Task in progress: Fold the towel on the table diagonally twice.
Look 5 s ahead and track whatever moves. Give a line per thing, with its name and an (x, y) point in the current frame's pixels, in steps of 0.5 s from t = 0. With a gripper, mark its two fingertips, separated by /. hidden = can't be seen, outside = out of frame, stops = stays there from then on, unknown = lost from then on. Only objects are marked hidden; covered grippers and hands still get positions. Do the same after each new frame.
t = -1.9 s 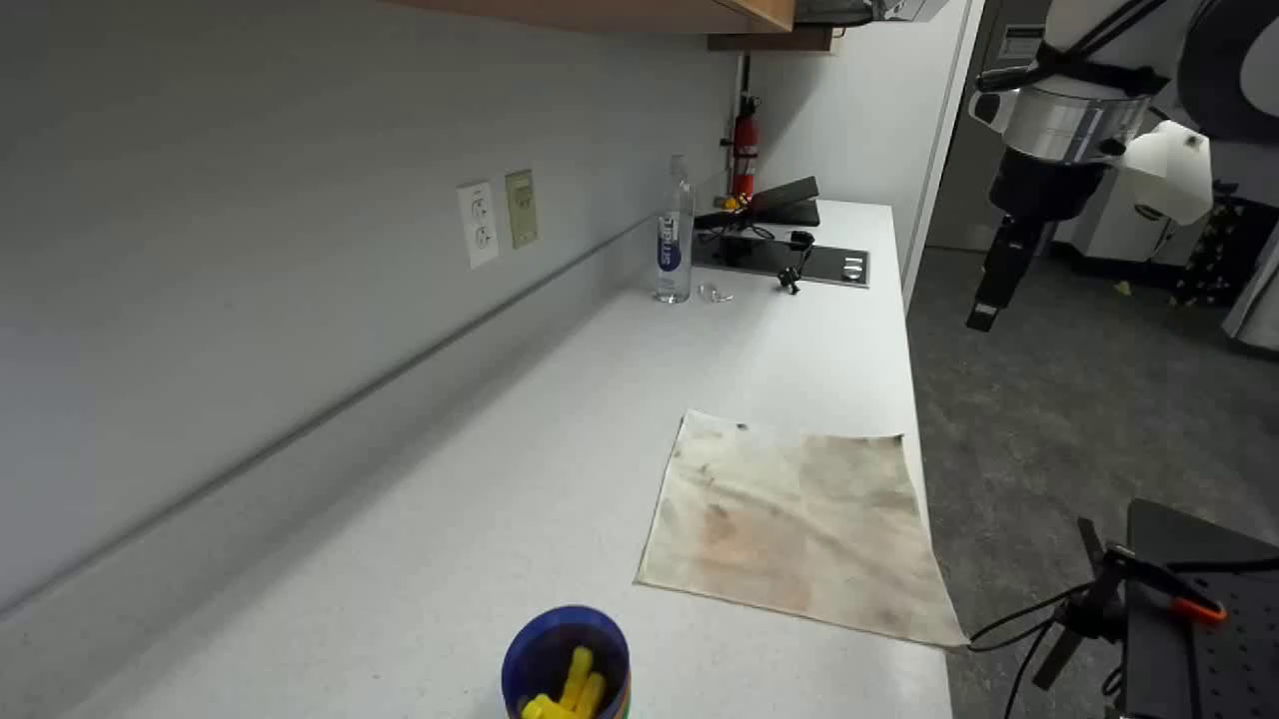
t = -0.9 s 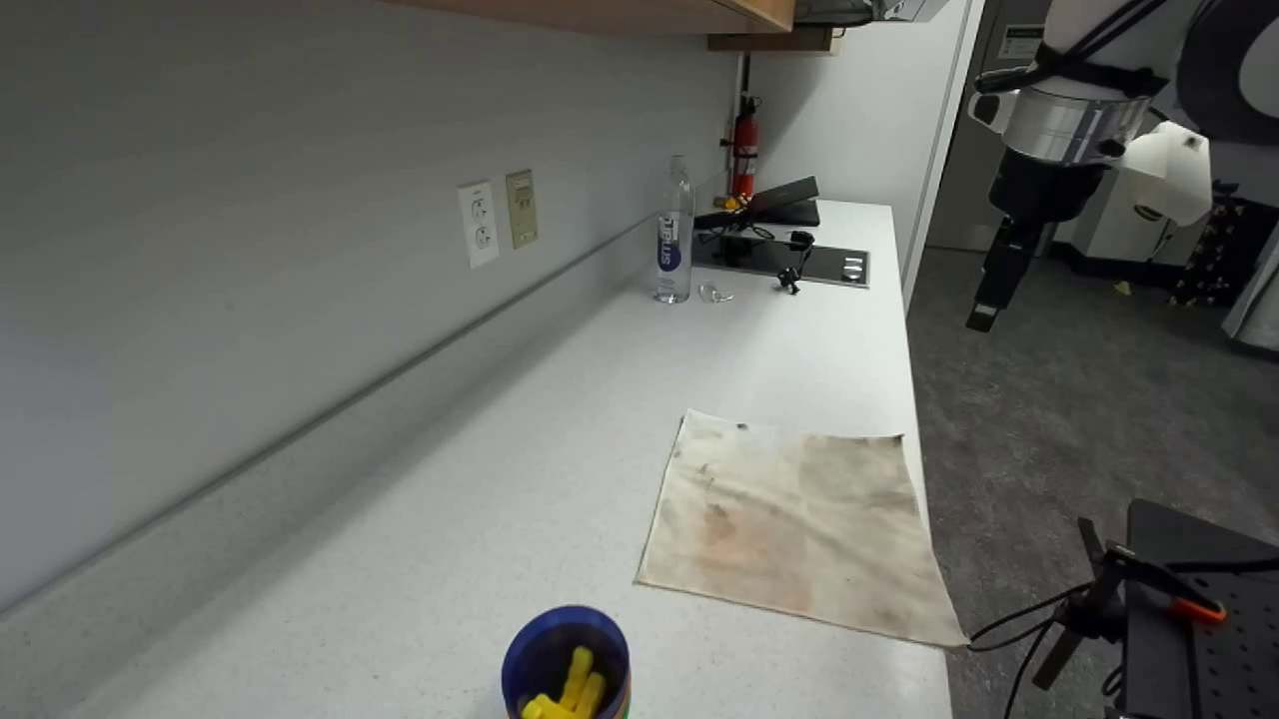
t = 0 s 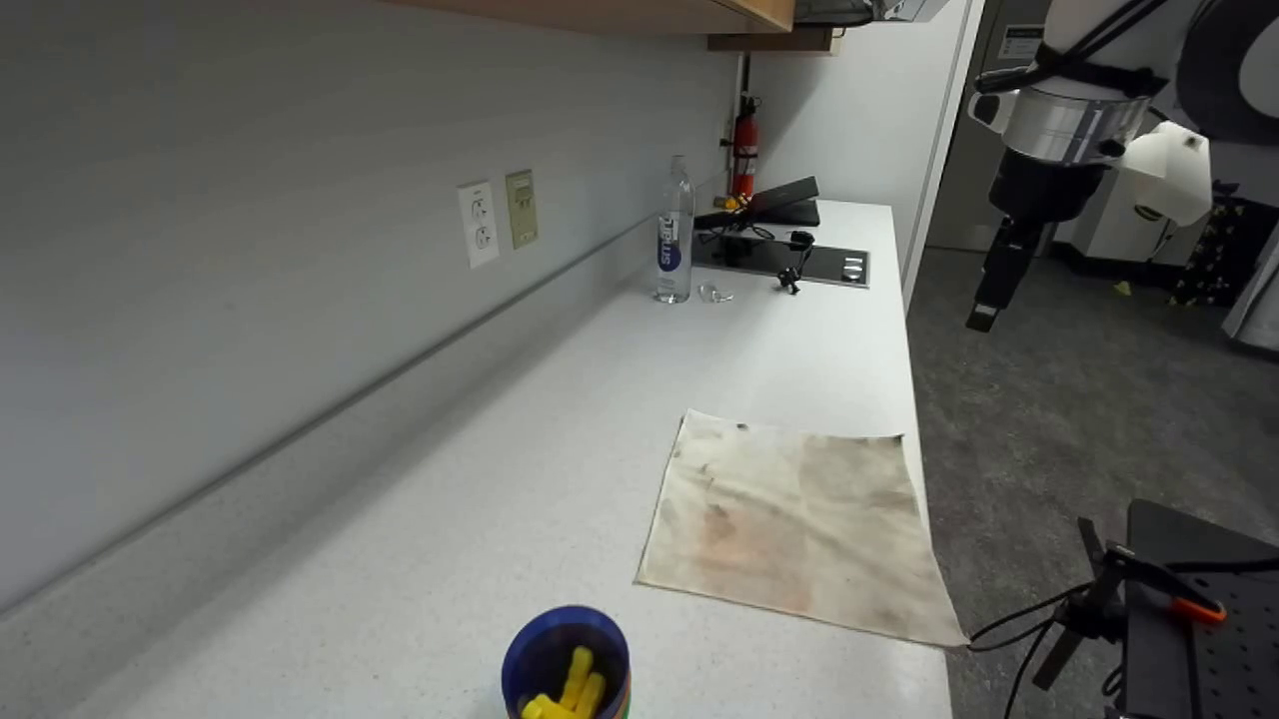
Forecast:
gripper: (993, 283)/(978, 324) (987, 292)/(971, 333) (947, 324)/(926, 357) (916, 363)/(892, 393) (920, 402)/(894, 430) (913, 413)/(886, 436) (908, 412)/(882, 435) (906, 423)/(877, 446) (892, 437)/(860, 459) (898, 446)/(866, 466) (896, 456)/(879, 466)

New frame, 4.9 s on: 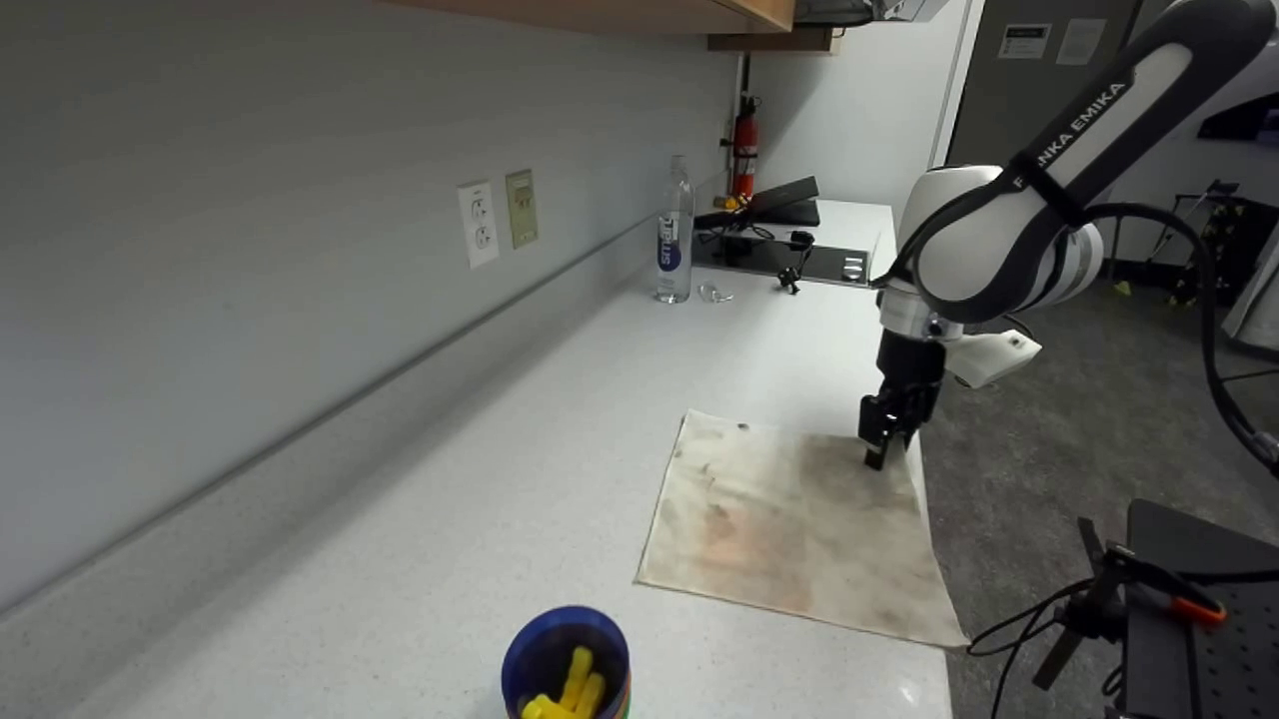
stained beige towel: (793, 525) (803, 522) (805, 519) (804, 514) (787, 525) (773, 539) (767, 541) stops
gripper: (899, 454)/(876, 467) (891, 460)/(890, 461) (886, 442)/(886, 443) (846, 407)/(846, 408) (805, 450)/(805, 451) (757, 482)/(757, 484) (738, 512)/(737, 513) (728, 529)/(728, 530) (707, 518)/(699, 532) (730, 476)/(703, 520) (810, 477)/(779, 534)

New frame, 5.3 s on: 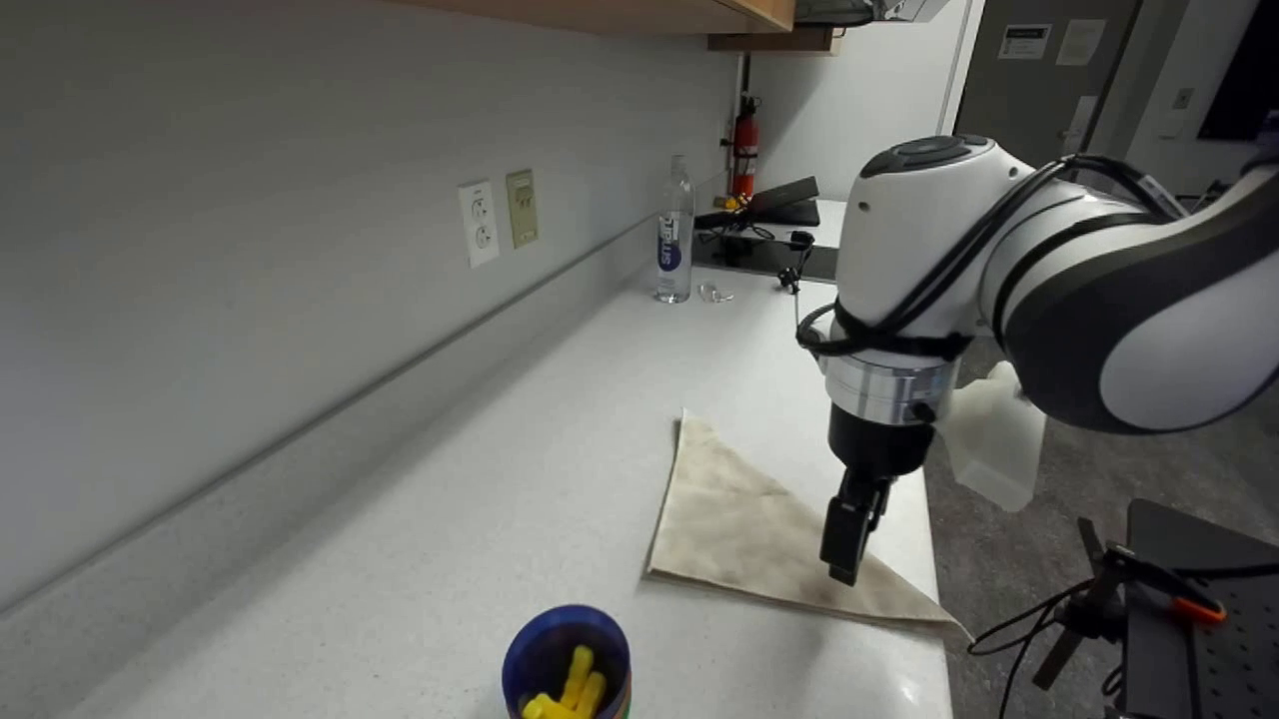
stained beige towel: (761, 541) (761, 541) (761, 541) (761, 541) (761, 541) (761, 541) (761, 541) (768, 549) (811, 579) (796, 557) (774, 540)
gripper: (870, 510)/(841, 573) (920, 541)/(889, 609) (941, 560)/(914, 632) (935, 568)/(907, 636) (928, 589)/(899, 653) (926, 616)/(905, 661) (915, 638)/(911, 646) (945, 647)/(942, 656) (1023, 677)/(1022, 688) (965, 564)/(963, 573) (846, 447)/(842, 453)

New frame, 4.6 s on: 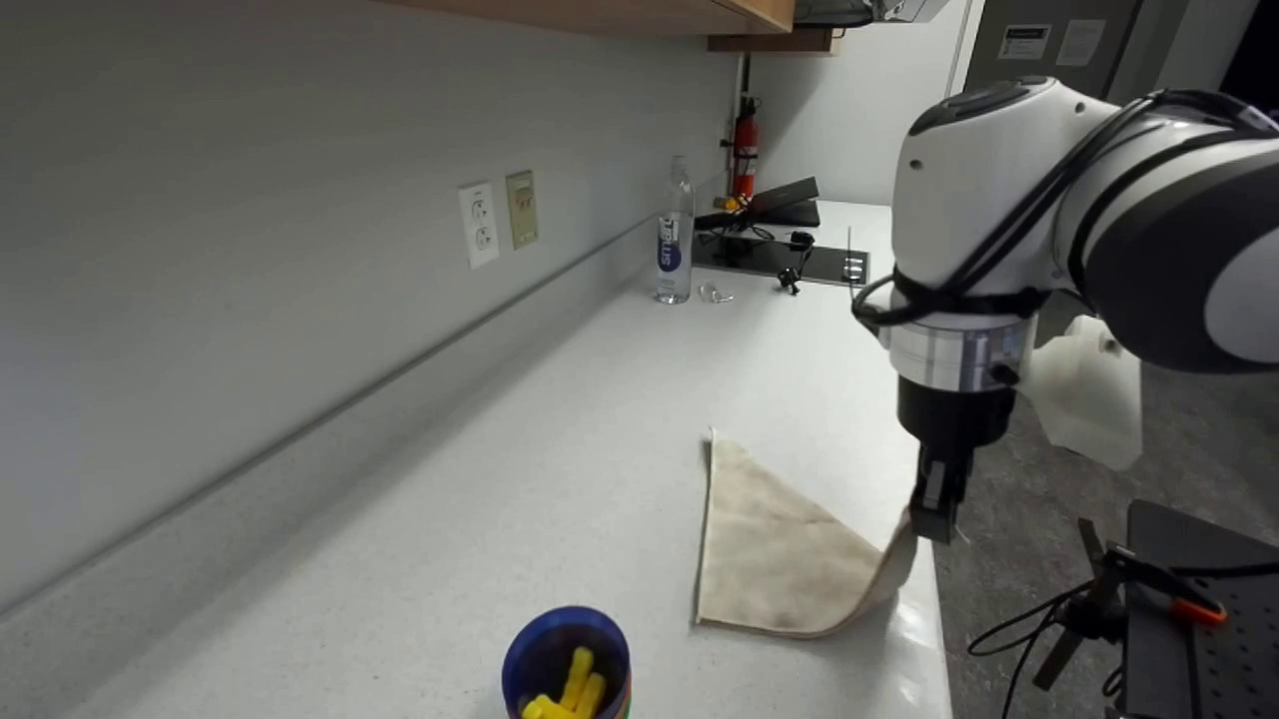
stained beige towel: (793, 553) (769, 536) (760, 530) stops
gripper: (941, 530)/(938, 538) (828, 441)/(824, 448) (783, 441)/(779, 447) (765, 436)/(760, 442) (765, 427)/(748, 443) (769, 410)/(726, 449) (749, 436)/(704, 479) (743, 447)/(704, 493) (743, 447)/(705, 493) (749, 425)/(713, 473) (782, 391)/(754, 447)

